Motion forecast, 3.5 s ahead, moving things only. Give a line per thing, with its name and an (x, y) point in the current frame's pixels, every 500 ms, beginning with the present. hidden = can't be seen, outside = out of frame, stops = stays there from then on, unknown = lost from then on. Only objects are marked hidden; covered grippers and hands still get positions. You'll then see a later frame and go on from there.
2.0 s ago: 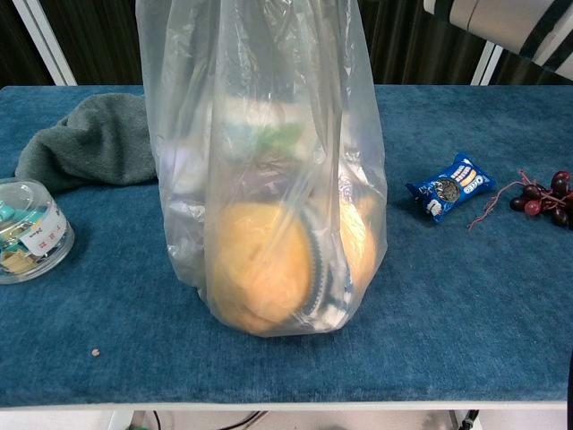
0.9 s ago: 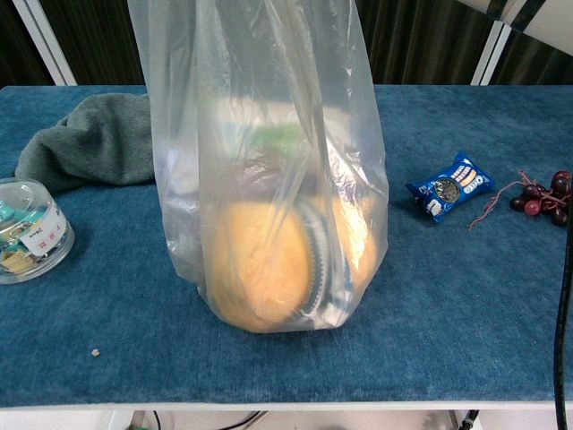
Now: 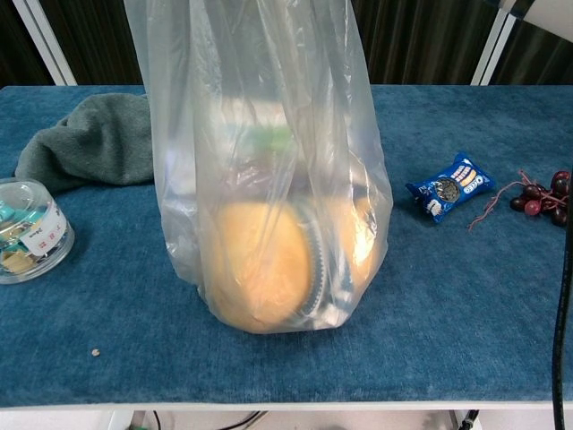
translucent plastic bag of groceries: (262, 157) (269, 158) (271, 152) (267, 151) (256, 154) (256, 152) (268, 128) (279, 99)

